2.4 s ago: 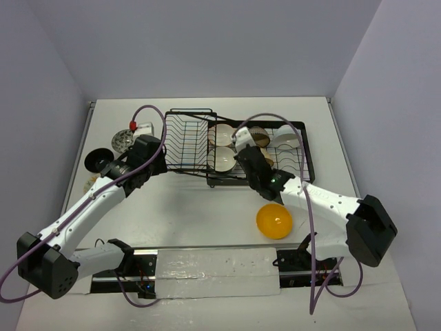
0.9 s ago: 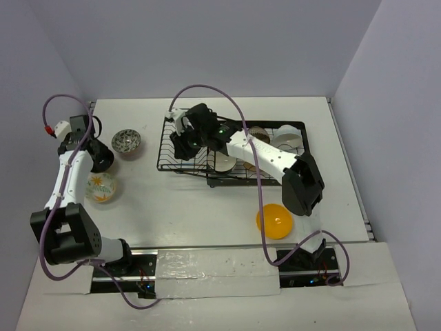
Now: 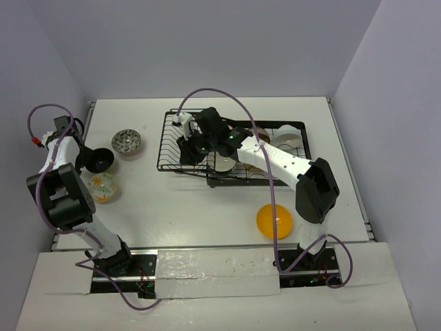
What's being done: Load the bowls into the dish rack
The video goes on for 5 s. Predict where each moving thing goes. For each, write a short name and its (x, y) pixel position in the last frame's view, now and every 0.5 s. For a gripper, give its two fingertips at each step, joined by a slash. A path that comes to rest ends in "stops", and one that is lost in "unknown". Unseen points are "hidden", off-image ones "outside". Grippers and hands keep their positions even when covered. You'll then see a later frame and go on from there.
black bowl with tan exterior: (99, 161) (98, 158) (96, 156) (96, 154) (98, 153) (98, 143) (127, 125) (160, 120) (185, 127) stops
robot's left gripper: (79, 175)/(86, 162) (82, 172)/(88, 162) (86, 170)/(89, 165) (87, 165)/(89, 164) (87, 161)/(88, 160) (87, 154)/(87, 153) (105, 129)/(107, 128) (147, 124)/(149, 123) (171, 127)/(172, 127) stops
robot's right gripper: (180, 162)/(183, 158) (182, 165)/(185, 161) (185, 167)/(188, 163) (186, 168)/(190, 164) (187, 168)/(190, 164) (188, 168)/(191, 164) (193, 158)/(197, 155) (198, 145)/(203, 141) (189, 147)/(193, 142) (179, 148)/(183, 142) (179, 147)/(181, 145)

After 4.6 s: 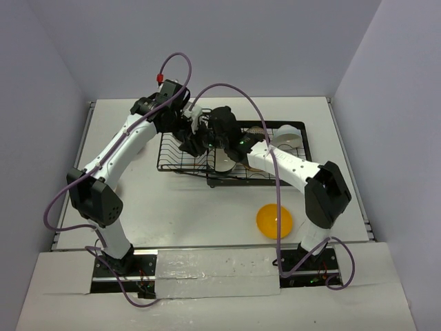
robot's left gripper: (173, 128)/(174, 128) (174, 128)/(175, 128) (173, 127)/(174, 127) (173, 127)/(174, 127) (173, 127)/(174, 127) (174, 132)/(175, 132) (174, 134)/(175, 134) (176, 133)/(177, 133) (176, 132)/(177, 132) (173, 124)/(186, 123) (171, 119)/(186, 118)
robot's right gripper: (178, 149)/(182, 142) (180, 146)/(181, 144) (180, 144)/(180, 144) (184, 149)/(185, 148) (181, 149)/(185, 143) (180, 146)/(185, 139) (180, 149)/(185, 142) (181, 148)/(181, 147) (180, 147)/(181, 147) (183, 143)/(183, 143) (183, 137)/(183, 137)

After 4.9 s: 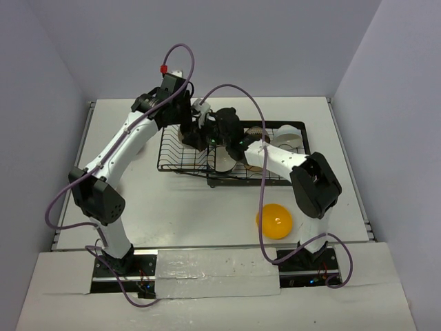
black bowl with tan exterior: (189, 132) (188, 126) (190, 113) (190, 112) (189, 114) (191, 116) (193, 118) (191, 118) (190, 117) (194, 118) (196, 118)
robot's left gripper: (173, 119)/(188, 118) (158, 126)/(173, 124) (160, 139)/(180, 135) (172, 145)/(197, 142) (170, 141)/(194, 136) (177, 142)/(200, 137) (171, 143)/(194, 138) stops
robot's right gripper: (183, 139)/(184, 139) (181, 128)/(181, 128) (188, 106)/(188, 106) (188, 104)/(188, 104) (191, 108)/(191, 108) (191, 110)/(191, 110) (191, 114)/(191, 114) (192, 112)/(192, 112) (191, 112)/(191, 112) (194, 112)/(194, 112) (195, 115)/(196, 115)

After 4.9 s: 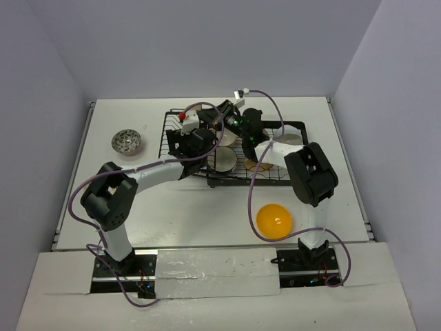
black bowl with tan exterior: (196, 118) (196, 119) (188, 122) (184, 123) (182, 123) stops
white bowl: (223, 159) (223, 159) (217, 159) (215, 159) stops
brown patterned bowl: (257, 137) (257, 137) hidden hidden hidden (249, 136) stops
tan bowl: (258, 159) (258, 159) (253, 158) (252, 158) stops
robot's left gripper: (172, 139)/(195, 134) (171, 143)/(193, 137) (152, 138)/(172, 127) (150, 137)/(169, 126) (147, 128)/(169, 115) (127, 121)/(150, 104) (121, 140)/(146, 128) (124, 139)/(148, 127) (127, 140)/(152, 129) stops
robot's right gripper: (195, 114)/(195, 114) (196, 118)/(197, 118) (195, 125)/(196, 127) (195, 132)/(196, 134) (196, 128)/(199, 128) (179, 126)/(183, 124) (177, 141)/(182, 137) (185, 118)/(194, 113) (189, 113)/(199, 107) (190, 111)/(193, 109) (191, 112)/(191, 112)

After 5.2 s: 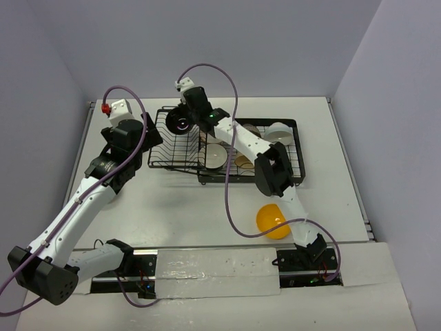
robot's left gripper: (129, 140)/(154, 130) (133, 140)/(157, 130) (136, 140)/(161, 132) (140, 143)/(165, 135) (139, 143)/(164, 135) (142, 144)/(168, 137) (145, 145)/(168, 139) (145, 146)/(169, 139) (146, 146)/(169, 139) (146, 146)/(169, 139) (132, 141)/(154, 131)
robot's right gripper: (191, 112)/(191, 112) (193, 113)/(193, 113) (191, 112)/(191, 112) (190, 108)/(191, 108) (188, 111)/(188, 111) (189, 112)/(190, 112) (190, 112)/(190, 112) (193, 116)/(194, 115) (191, 119)/(197, 112) (192, 118)/(200, 110) (186, 101)/(196, 90)

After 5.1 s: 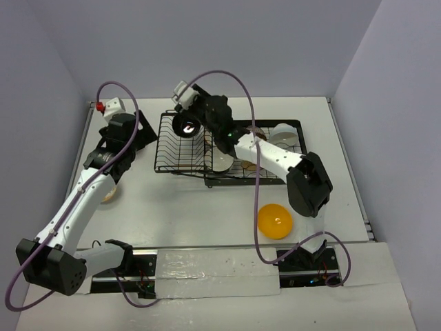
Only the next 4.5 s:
robot's right gripper: (183, 99)/(192, 88) (168, 127)/(174, 115) (174, 143)/(181, 131) (179, 138)/(186, 127) (177, 131)/(177, 131) (176, 133)/(177, 132) (177, 126)/(178, 126) (183, 124)/(186, 123) (188, 117)/(192, 115) (187, 120)/(192, 118)

